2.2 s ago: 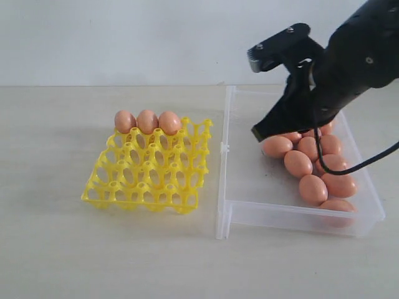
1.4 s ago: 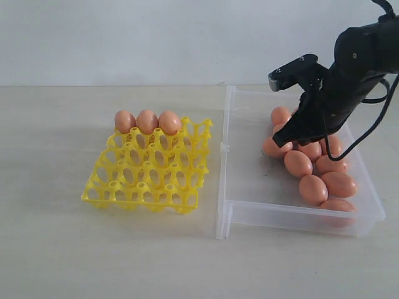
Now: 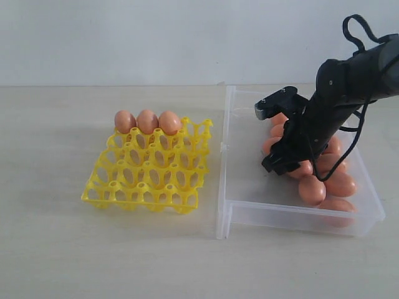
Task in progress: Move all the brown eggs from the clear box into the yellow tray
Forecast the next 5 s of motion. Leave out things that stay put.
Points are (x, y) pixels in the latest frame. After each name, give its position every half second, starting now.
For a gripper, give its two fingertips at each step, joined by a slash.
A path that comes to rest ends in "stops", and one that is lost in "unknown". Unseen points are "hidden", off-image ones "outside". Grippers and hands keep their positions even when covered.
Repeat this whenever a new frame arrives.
brown egg: (299, 167) (295, 155) (289, 137) (265, 118) hidden (195, 87) (184, 100) (190, 106) (191, 109) (191, 111) (192, 114)
robot's right gripper: (277, 172)/(295, 159) (274, 158)/(292, 150) (268, 126)/(288, 121) (252, 111)/(273, 106) (200, 74)/(223, 69) (178, 82)/(199, 79) (169, 94)/(188, 90) (177, 101)/(196, 98) (180, 107)/(199, 104) stops

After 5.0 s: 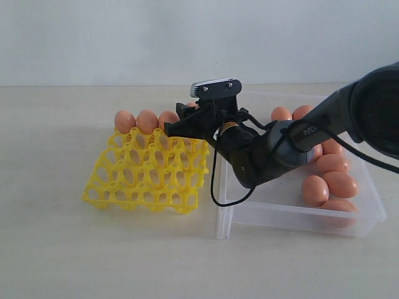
brown egg: (192, 114) hidden hidden hidden hidden (193, 124) stops
robot's right gripper: (180, 108)/(199, 105) (178, 110)/(197, 106) (177, 103)/(198, 99) (200, 105)/(200, 105) (242, 138)/(242, 138) (308, 126)/(308, 126) (287, 126)/(287, 126) (286, 127)/(286, 127) (285, 129)/(285, 129) (283, 128)/(283, 128) (285, 135)/(285, 135)

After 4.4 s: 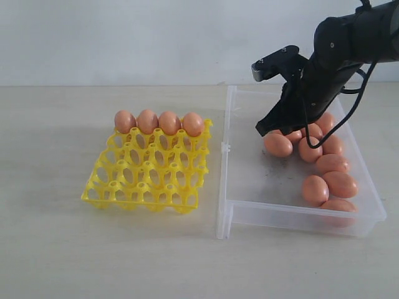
brown egg: (278, 145) (278, 145) (278, 145) (278, 145) (278, 145) (278, 145) (278, 145) (278, 145) (279, 145) (278, 141) (269, 120)
robot's right gripper: (284, 130)/(284, 130) (286, 136)/(286, 136) (286, 136)/(286, 136) (284, 136)/(284, 136) (282, 132)/(282, 132) (275, 131)/(275, 131) (278, 125)/(278, 125) (270, 131)/(285, 120) (262, 137)/(277, 120) (265, 154)/(279, 136) (264, 151)/(277, 138)

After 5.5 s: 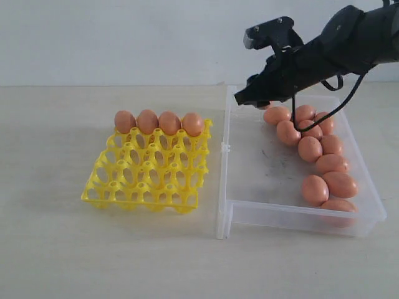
brown egg: (261, 98) (128, 82) hidden hidden hidden hidden (133, 84) (108, 109) (112, 124) (115, 131) (118, 132)
brown egg: (288, 133) (282, 135) (283, 138) (286, 142) (287, 144) (287, 144) (287, 144) (287, 144) hidden hidden hidden
robot's right gripper: (243, 99)/(261, 91) (117, 92)/(137, 78) (110, 105)/(130, 95) (159, 88)/(179, 73) (238, 112)/(257, 94) (173, 156)/(192, 139) (102, 91)/(126, 80) (83, 117)/(104, 107) (97, 127)/(117, 119) (103, 129)/(122, 122) (107, 128)/(127, 121)

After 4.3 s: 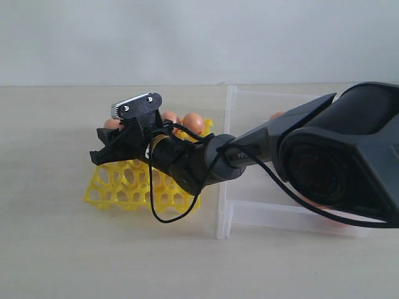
robot's right gripper: (101, 132)/(121, 124) (106, 126)/(126, 120) (106, 129)/(129, 122) (100, 101)/(125, 99) (69, 125)/(98, 118) (65, 151)/(94, 139) (99, 214)/(122, 191) (154, 243)/(154, 243) (154, 237)/(154, 237) (188, 225)/(188, 225) (295, 121)/(295, 121)

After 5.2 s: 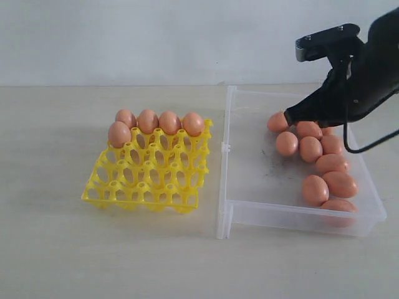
brown egg: (287, 144) (287, 144) (287, 144) (286, 145) (286, 146) (267, 121) (217, 93) (161, 94) (145, 117) (141, 126) (142, 128)
robot's right gripper: (321, 122)/(321, 122) (271, 125)/(278, 124) (261, 131)/(289, 129) (268, 137)/(296, 135) (267, 148)/(293, 144) (266, 128)/(287, 125) (191, 87)/(214, 82) (146, 91)/(168, 87) (127, 115)/(146, 108) (126, 127)/(145, 119) (126, 125)/(145, 117)

